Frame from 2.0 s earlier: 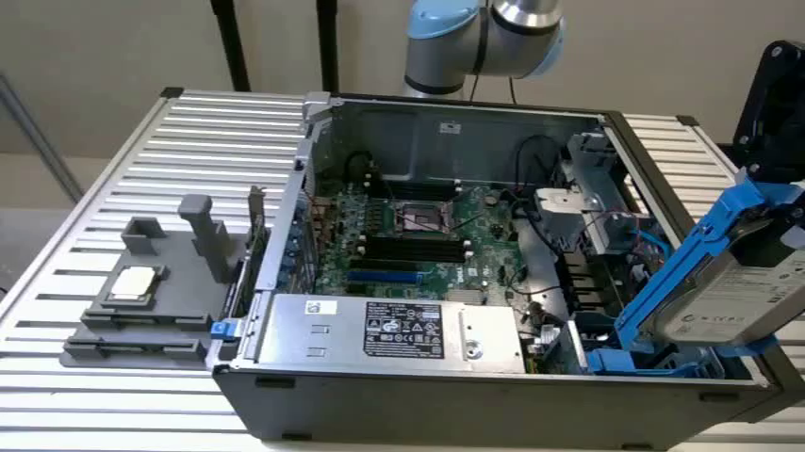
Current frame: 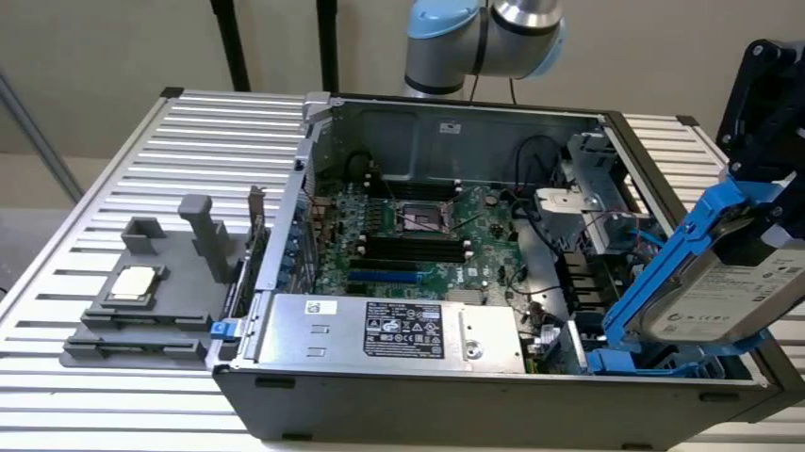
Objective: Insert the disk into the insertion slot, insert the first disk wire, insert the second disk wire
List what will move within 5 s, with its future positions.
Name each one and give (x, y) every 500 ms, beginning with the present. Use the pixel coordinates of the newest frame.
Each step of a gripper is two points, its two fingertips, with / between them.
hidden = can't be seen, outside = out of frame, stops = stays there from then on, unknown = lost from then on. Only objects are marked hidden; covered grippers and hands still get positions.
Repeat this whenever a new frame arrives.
hard disk in blue caddy: (725, 270) (718, 266) (712, 262) (706, 258) (702, 259) (700, 260) (699, 262) (703, 266) (704, 270) (701, 272) (698, 274)
gripper: (720, 226)/(741, 253) (705, 220)/(724, 246) (699, 216)/(719, 242) (696, 215)/(715, 241) (692, 215)/(711, 241) (690, 217)/(708, 243) (690, 221)/(708, 247) (694, 225)/(712, 251) (696, 231)/(714, 257) (693, 234)/(711, 261) (689, 236)/(707, 263)

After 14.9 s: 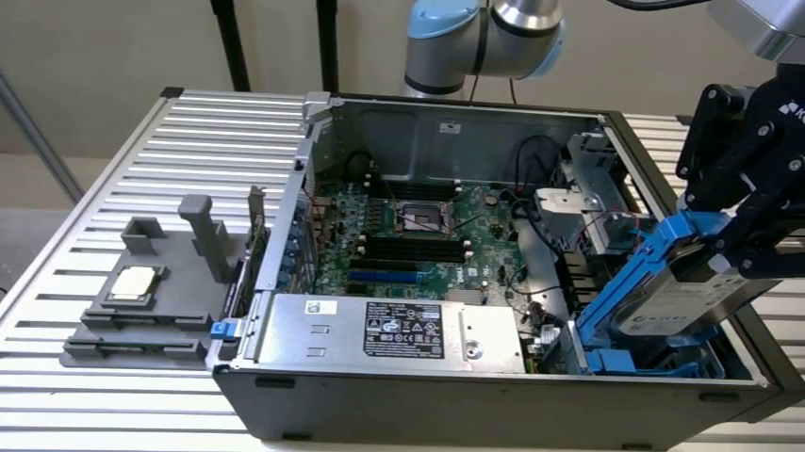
hard disk in blue caddy: (686, 279) (685, 280) (684, 281) (682, 281) (681, 282) (679, 284) (677, 286) (676, 287) (674, 289) (661, 302) (648, 316)
gripper: (679, 244)/(695, 272) (678, 246)/(693, 273) (676, 248)/(692, 275) (674, 248)/(690, 275) (673, 249)/(688, 275) (672, 250)/(687, 277) (669, 253)/(684, 280) (667, 255)/(682, 282) stops

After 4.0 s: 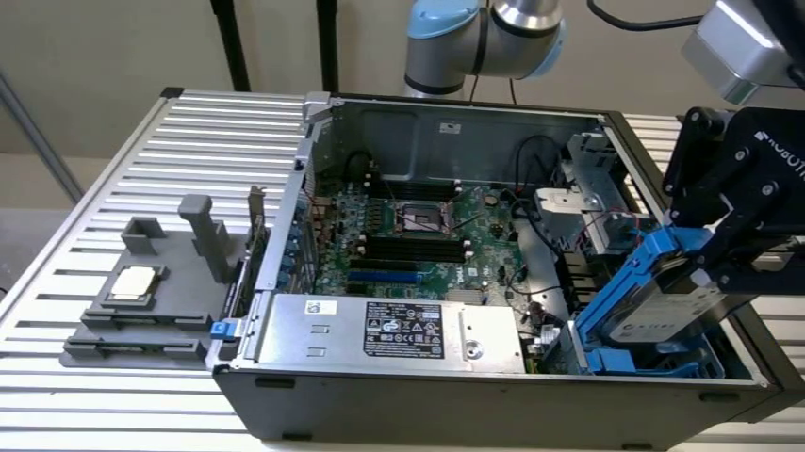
hard disk in blue caddy: (674, 289) (661, 302) (648, 316) (636, 329) (623, 342) (618, 348) stops
gripper: (666, 257)/(680, 284) (664, 258)/(678, 284) (663, 257)/(678, 286) (659, 250)/(683, 293) (665, 250)/(689, 293) (675, 249)/(700, 293) (676, 249)/(701, 293) (676, 249)/(701, 293) (676, 249)/(701, 293) (694, 253)/(720, 296) (698, 257)/(723, 299)

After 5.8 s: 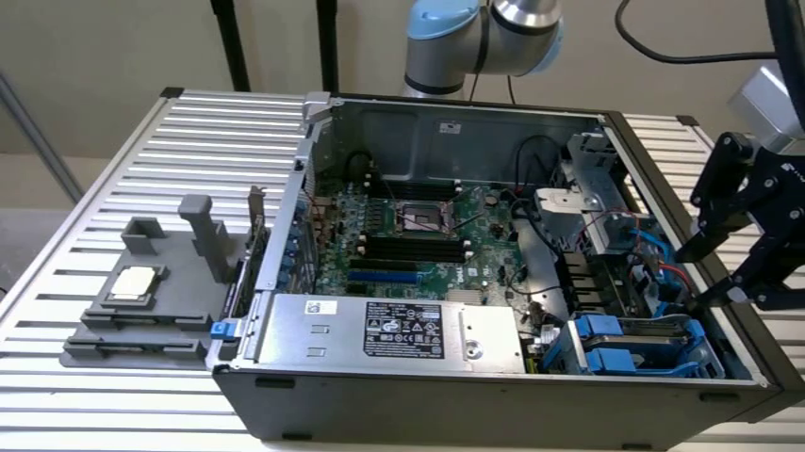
gripper: (693, 258)/(717, 298) (691, 260)/(714, 299) (687, 267)/(710, 305) (682, 273)/(703, 311) (675, 279)/(697, 317) (666, 278)/(692, 323) (660, 272)/(693, 330) (665, 284)/(700, 344) (671, 295)/(707, 358) stops

